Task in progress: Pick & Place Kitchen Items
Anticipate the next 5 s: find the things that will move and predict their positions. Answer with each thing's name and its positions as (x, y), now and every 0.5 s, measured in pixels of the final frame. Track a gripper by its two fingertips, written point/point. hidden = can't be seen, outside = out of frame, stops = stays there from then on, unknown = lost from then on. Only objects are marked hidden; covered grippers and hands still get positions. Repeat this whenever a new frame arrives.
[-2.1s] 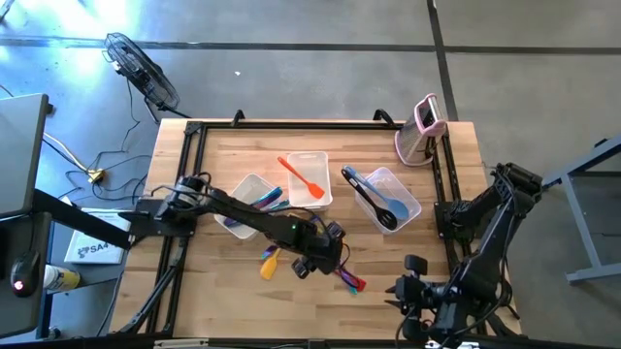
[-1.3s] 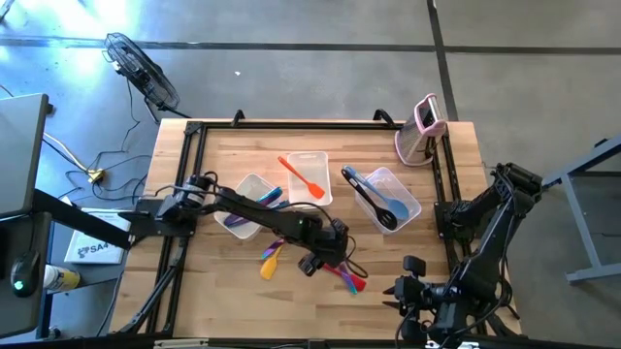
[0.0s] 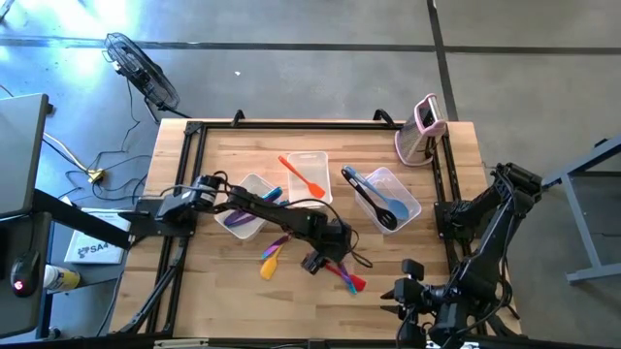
robot's left gripper: (336, 247)/(328, 259) (335, 248)/(326, 260) (332, 251)/(327, 258) (330, 255)/(329, 256) stops
robot's right gripper: (381, 308)/(382, 300) (381, 308)/(382, 300) (381, 309)/(382, 301) (381, 309)/(381, 301) (381, 309)/(381, 301) (381, 307)/(381, 299) (371, 282)/(373, 274) (361, 277)/(364, 264) (360, 280)/(362, 268) (359, 278)/(360, 268) (358, 271)/(358, 266)

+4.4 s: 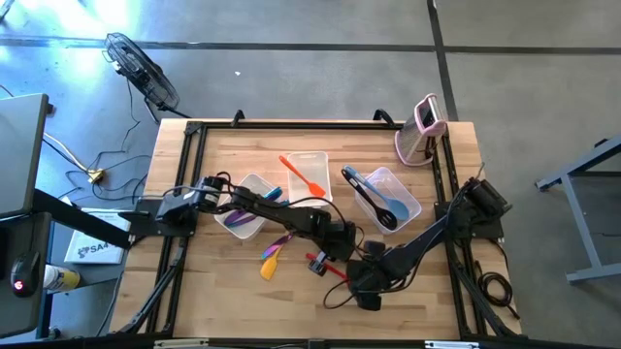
robot's right gripper: (359, 279)/(361, 268) (358, 273)/(359, 266) (359, 266)/(359, 266) (360, 268)/(360, 267) (361, 268)/(361, 267) stops

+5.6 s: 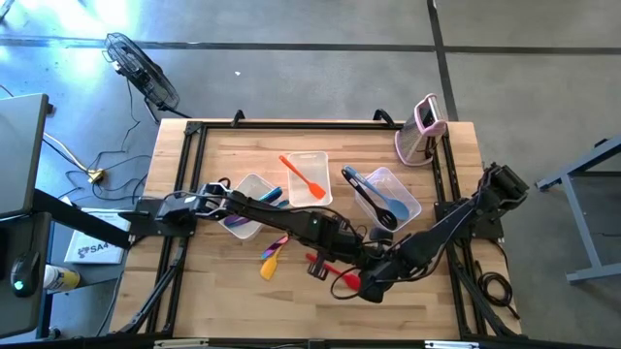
iridescent table knife: hidden hidden hidden hidden hidden hidden hidden hidden (238, 199) (243, 203) (251, 211)
robot's left gripper: (338, 249)/(338, 249) (338, 247)/(338, 247) (339, 248)/(339, 248) (336, 246)/(336, 246) (323, 246)/(323, 246) (299, 248)/(299, 248) (285, 231)/(285, 231) (250, 196)/(250, 196) (248, 199)/(248, 199) (247, 199)/(247, 199) (247, 206)/(247, 206)
robot's right gripper: (358, 269)/(359, 265) (356, 275)/(359, 262) (362, 279)/(364, 267) (374, 273)/(376, 262) (394, 282)/(396, 271) (414, 279)/(419, 269) (410, 280)/(414, 270) (410, 288)/(413, 277) (403, 285)/(406, 274) (393, 274)/(397, 263) (394, 277)/(397, 266)

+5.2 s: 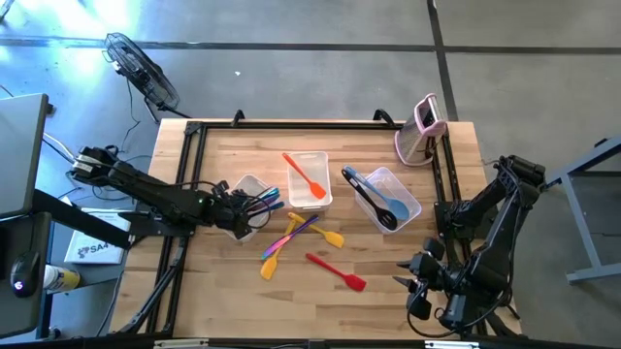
robot's left gripper: (247, 206)/(247, 206) (248, 208)/(248, 209) (247, 207)/(249, 211) (249, 204)/(253, 211) (246, 203)/(250, 211) (262, 231)/(264, 239) (291, 258)/(288, 268) (289, 260)/(287, 269) (275, 283)/(272, 291) (250, 308)/(245, 318) (245, 308)/(240, 318)
robot's right gripper: (394, 277)/(397, 266) (394, 277)/(397, 266) (394, 277)/(397, 266) (394, 277)/(397, 266) (394, 277)/(397, 266) (394, 277)/(397, 265) (392, 283)/(394, 271) (377, 290)/(378, 277) (347, 294)/(346, 280) (337, 279)/(338, 269) (351, 287)/(353, 279)

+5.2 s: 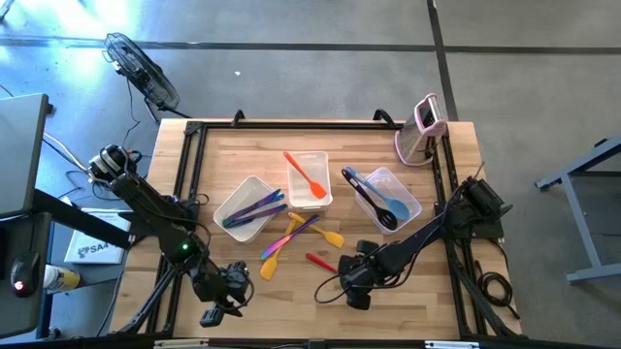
robot's right gripper: (351, 282)/(352, 274) (348, 284)/(351, 276) (349, 287)/(351, 280) (350, 297)/(353, 289) (350, 298)/(354, 287) (349, 298)/(354, 285) (346, 303)/(351, 287) (349, 298)/(354, 283) (348, 296)/(354, 281) stops

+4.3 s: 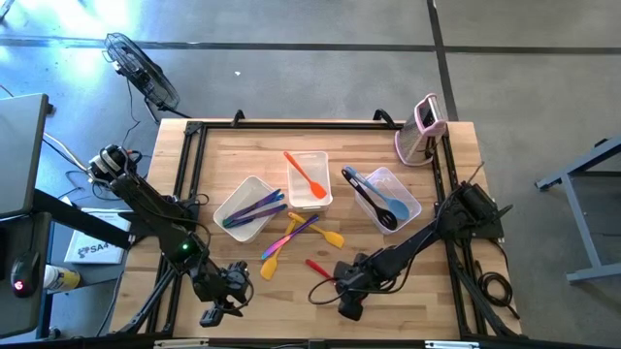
robot's left gripper: (247, 307)/(242, 317) (248, 306)/(244, 317) (248, 306)/(244, 316) (249, 306)/(244, 316) (248, 306)/(244, 316) (248, 306)/(244, 316) (251, 304)/(247, 314) (251, 304)/(247, 314) (251, 304)/(247, 314) (251, 304)/(247, 314) (268, 282)/(266, 294)

